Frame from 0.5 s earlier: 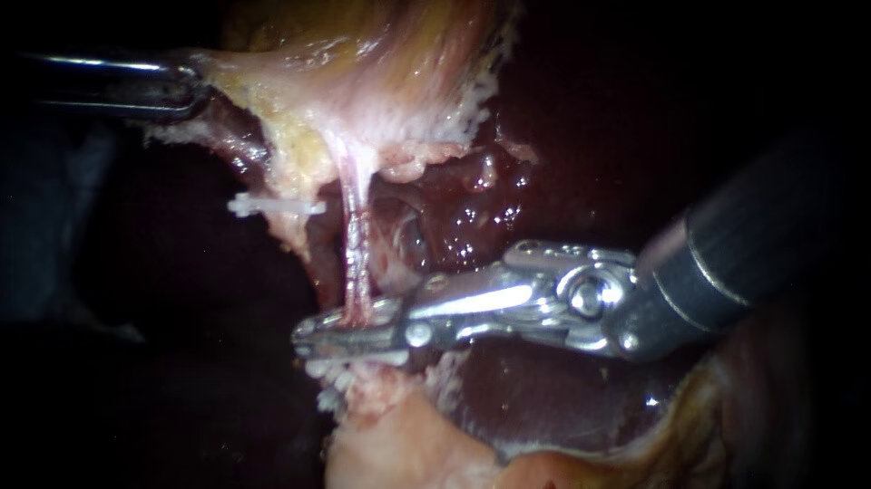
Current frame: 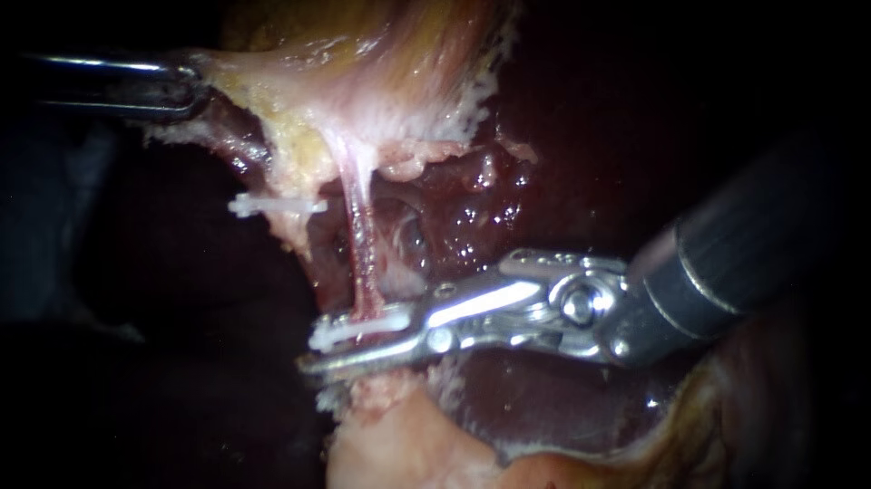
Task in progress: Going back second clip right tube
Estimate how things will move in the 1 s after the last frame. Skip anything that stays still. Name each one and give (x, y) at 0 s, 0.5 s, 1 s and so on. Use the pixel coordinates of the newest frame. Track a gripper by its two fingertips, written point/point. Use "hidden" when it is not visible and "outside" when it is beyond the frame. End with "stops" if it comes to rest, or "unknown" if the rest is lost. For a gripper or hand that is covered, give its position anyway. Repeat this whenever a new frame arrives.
white plastic surgical clip: (359, 326) (362, 308) (363, 307)
right gripper: (317, 323)/(299, 365) (385, 270)/(372, 348) (501, 240)/(496, 325)

